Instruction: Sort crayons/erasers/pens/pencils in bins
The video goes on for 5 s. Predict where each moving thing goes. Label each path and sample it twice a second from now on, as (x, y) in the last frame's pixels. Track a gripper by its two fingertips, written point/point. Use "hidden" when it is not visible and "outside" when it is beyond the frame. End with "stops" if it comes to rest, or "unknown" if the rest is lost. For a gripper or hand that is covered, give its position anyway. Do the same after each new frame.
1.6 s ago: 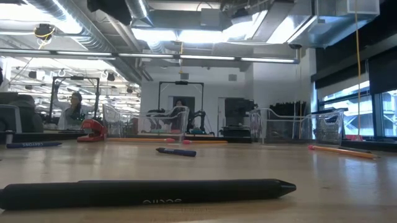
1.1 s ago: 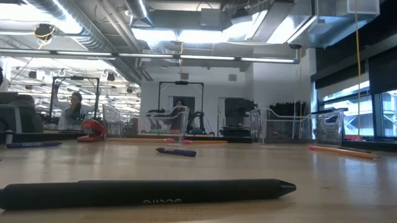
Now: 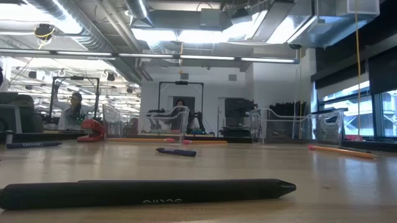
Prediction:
robot's left gripper: outside outside outside outside outside (98, 31)/(100, 28) (43, 33)/(45, 27) outside outside outside outside

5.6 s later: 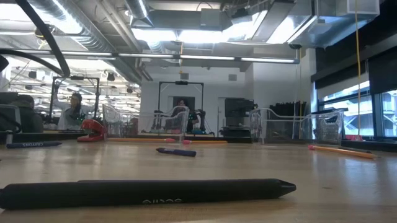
black pen: hidden hidden hidden hidden (63, 67) (117, 34) (171, 1) (179, 6) (179, 10) stops
robot's left gripper: outside outside outside outside (93, 63)/(93, 62) (151, 17)/(151, 16) outside outside (186, 3)/(186, 3) (184, 6)/(184, 6) (185, 6)/(185, 6)

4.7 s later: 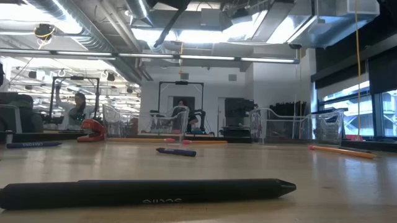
black pen: (177, 12) (177, 12) (177, 12) (177, 12) (177, 12) (177, 12) (177, 12) (178, 12) (183, 12) (188, 12) (198, 14)
robot's left gripper: (185, 7)/(185, 7) (186, 5)/(186, 5) (186, 5)/(186, 5) (186, 5)/(186, 5) (186, 5)/(186, 5) (186, 5)/(186, 5) (186, 6)/(186, 4) (185, 7)/(185, 5) (185, 5)/(185, 4) (185, 7)/(186, 2) (173, 6)/(173, 1)
robot's right gripper: outside outside outside outside outside outside outside outside outside outside (201, 3)/(201, 4)

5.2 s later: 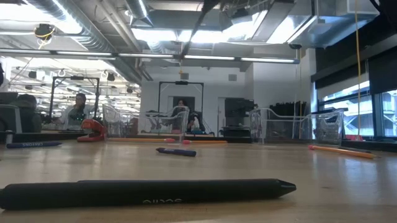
black pen: (203, 15) (228, 13) (256, 34) (271, 68) (274, 99) (276, 118) (282, 136) (283, 139) stops
robot's left gripper: outside (157, 2)/outside (157, 2)/outside (161, 5)/(162, 2) (161, 13)/(163, 10) (163, 12)/(165, 9) (164, 11)/(166, 8) (164, 11)/(166, 8) (161, 14)/(163, 11) (138, 32)/(141, 29) (136, 33)/(139, 30)
robot's right gripper: (206, 9)/(206, 10) outside (263, 25)/(265, 26) (277, 66)/(278, 66) (274, 92)/(275, 93) (278, 105)/(279, 105) (279, 106)/(280, 107) (279, 106)/(281, 106) (276, 76)/(279, 78) (278, 70)/(284, 73) (302, 97)/(310, 98)

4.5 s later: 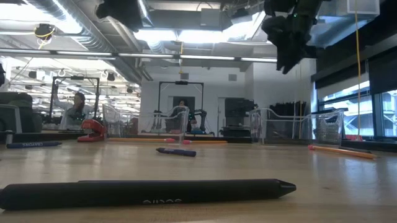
orange pencil with pink eraser: (343, 152) (343, 152) (343, 152) (346, 151) (353, 148) (351, 152) (333, 141) (274, 107) (225, 81) (184, 65) (165, 83)
black pen: (350, 149) (350, 149) (350, 149) (353, 150) (361, 152) stops
robot's left gripper: (138, 32)/(141, 29) (136, 33)/(139, 30) (136, 33)/(139, 30) (136, 33)/(139, 30) (136, 33)/(139, 30) (136, 33)/(139, 30) (136, 33)/(139, 30) (136, 33)/(139, 30) (136, 33)/(139, 30) (135, 33)/(138, 30) (131, 24)/(134, 21)
robot's right gripper: (278, 70)/(284, 73) (302, 97)/(310, 98) (307, 133)/(316, 135) (309, 141)/(318, 141) (303, 149)/(312, 149) (307, 151)/(311, 151) (292, 143)/(294, 143) (242, 101)/(244, 102) (203, 38)/(204, 40) (168, 30)/(169, 31) (149, 55)/(150, 56)

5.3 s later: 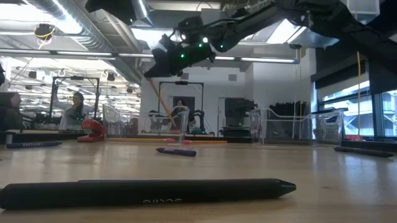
orange pencil with pink eraser: (162, 102) (161, 110) (163, 114) (160, 120) (145, 139) stops
robot's left gripper: (131, 25)/(135, 21) (131, 25)/(134, 21) (131, 25)/(134, 21) (131, 25)/(134, 21) (130, 25)/(134, 21) (103, 34)/(108, 32) (84, 28)/(88, 25) (73, 18)/(76, 13) (72, 14)/(73, 9) (76, 12)/(78, 6) outside
robot's right gripper: (146, 72)/(147, 72) (145, 82)/(146, 82) (146, 86)/(147, 86) (146, 87)/(148, 87) (146, 85)/(149, 86) (168, 70)/(170, 73) (193, 67)/(193, 70) (190, 55)/(194, 64) (183, 96)/(194, 102) (173, 122)/(185, 125) (168, 137)/(180, 138)

